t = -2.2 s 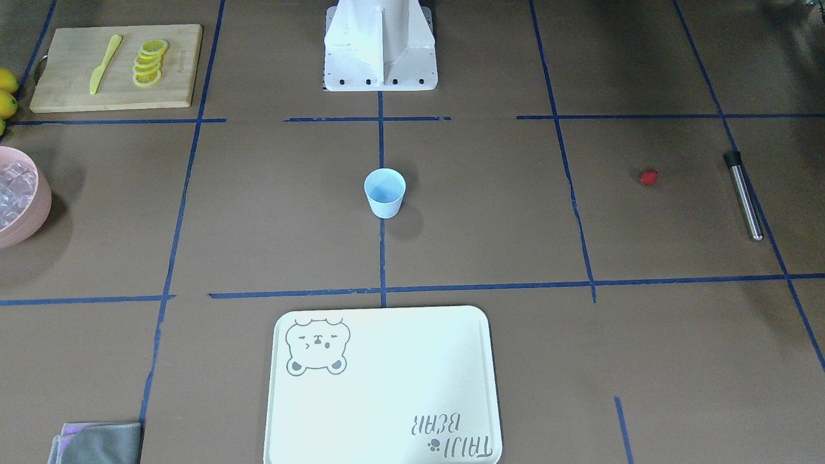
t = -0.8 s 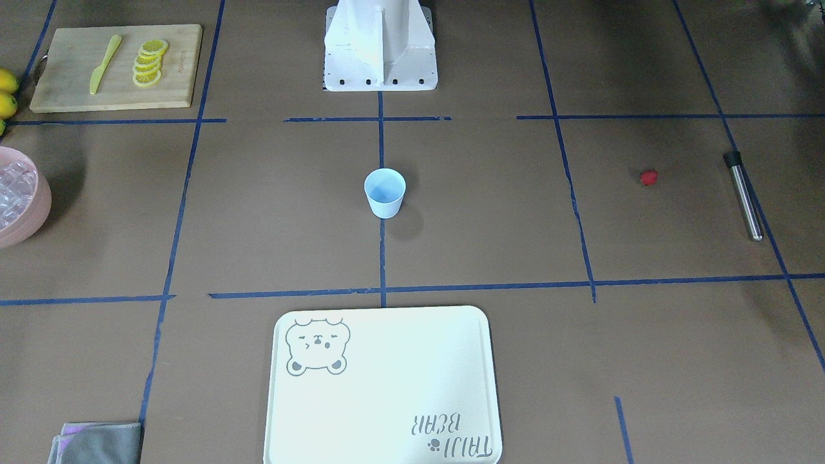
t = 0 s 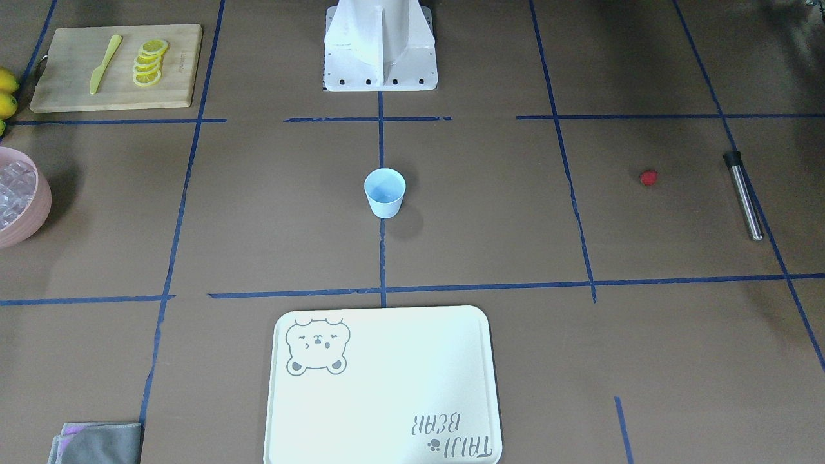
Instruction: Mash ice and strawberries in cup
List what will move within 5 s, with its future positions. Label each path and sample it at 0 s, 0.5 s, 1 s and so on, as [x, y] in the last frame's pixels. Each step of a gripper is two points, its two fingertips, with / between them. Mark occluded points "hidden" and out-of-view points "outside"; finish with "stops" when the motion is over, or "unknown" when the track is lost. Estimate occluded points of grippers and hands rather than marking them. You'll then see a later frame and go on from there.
clear ice cube: hidden hidden hidden hidden hidden hidden hidden hidden [112, 196] [204, 188] [299, 180]
robot's right gripper: outside outside outside outside outside outside outside outside [96, 202]/[80, 204] [252, 174]/[238, 175] [354, 171]/[342, 170]

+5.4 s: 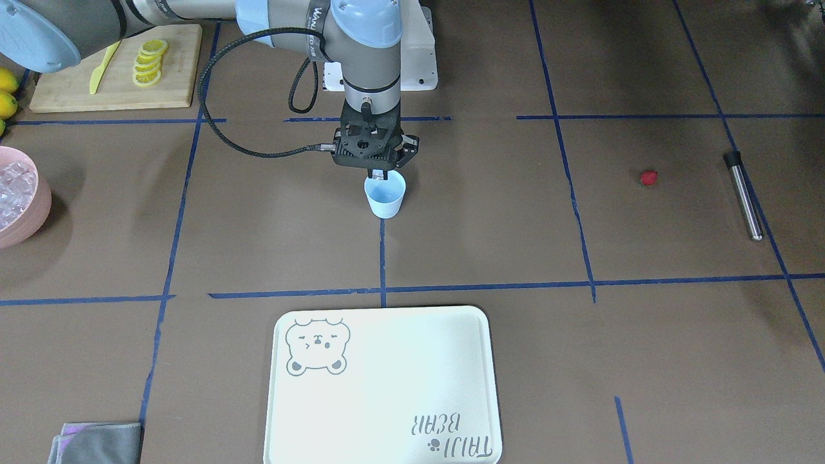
robot's right gripper: [381, 178]/[369, 177] [387, 180]/[375, 178] [394, 180]/[371, 178] [401, 179]/[351, 175] [299, 181]/[243, 184] [116, 177]/[54, 193] outside outside outside outside outside

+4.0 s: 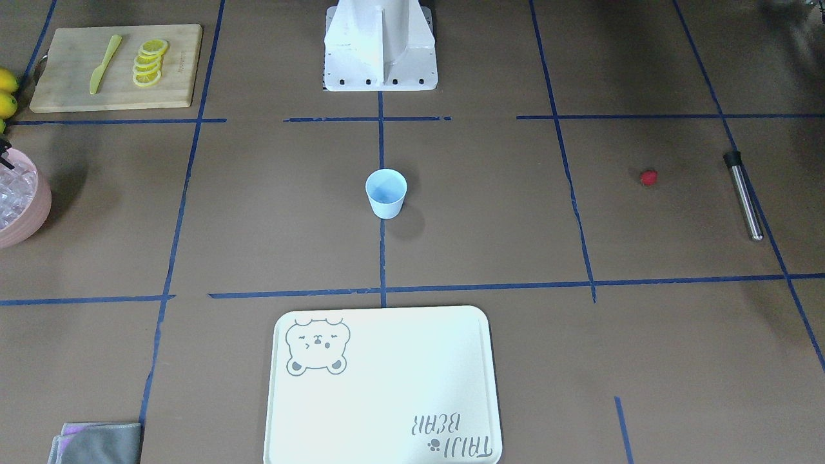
clear ice cube: [4, 192] [4, 192] [4, 192] [4, 192] [3, 192] [22, 192] [57, 193] [193, 187] [309, 181] [365, 177] [377, 175]
robot's right gripper: outside outside outside outside outside outside [33, 191]/[18, 194] [186, 189]/[172, 191] [317, 182]/[304, 182] [376, 180]/[364, 180] [384, 179]/[372, 178]

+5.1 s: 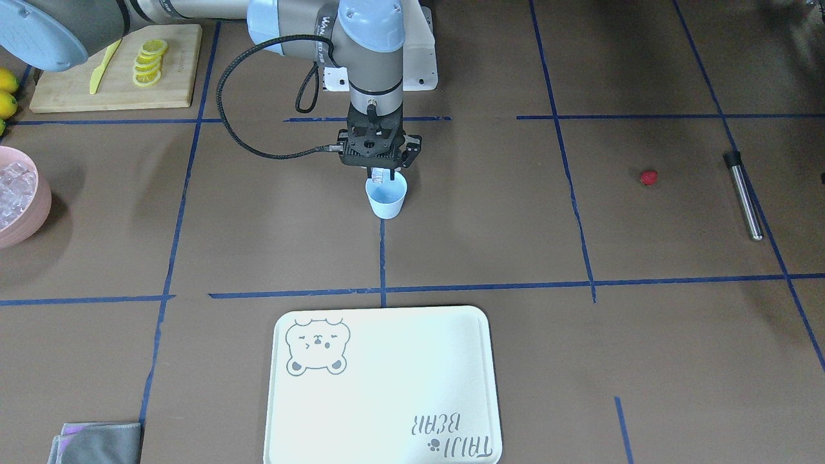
clear ice cube: [380, 174] [384, 191] [385, 197] stops
robot's right gripper: [385, 179]/[371, 178] [404, 175]/[356, 172] [375, 200]/[324, 197] [233, 237]/[172, 244] [12, 222]/outside outside outside outside outside outside outside

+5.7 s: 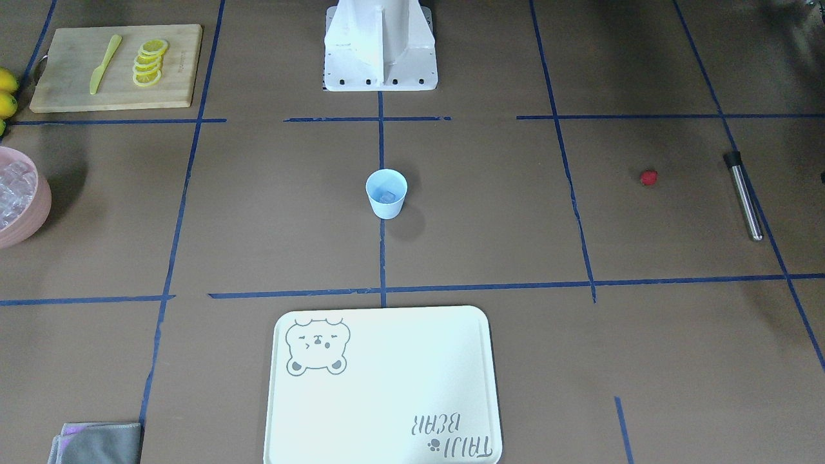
clear ice cube: hidden hidden hidden [346, 192] [368, 186] [392, 179] [391, 188] [391, 197] stops
robot's right gripper: outside [6, 191]/outside [193, 201]/[179, 202] [341, 193]/[329, 193] [393, 180]/[382, 179] [396, 182]/[382, 180] [411, 180]/[366, 175] [407, 181]/[359, 177] [305, 194]/[248, 194] [90, 196]/[13, 208] outside

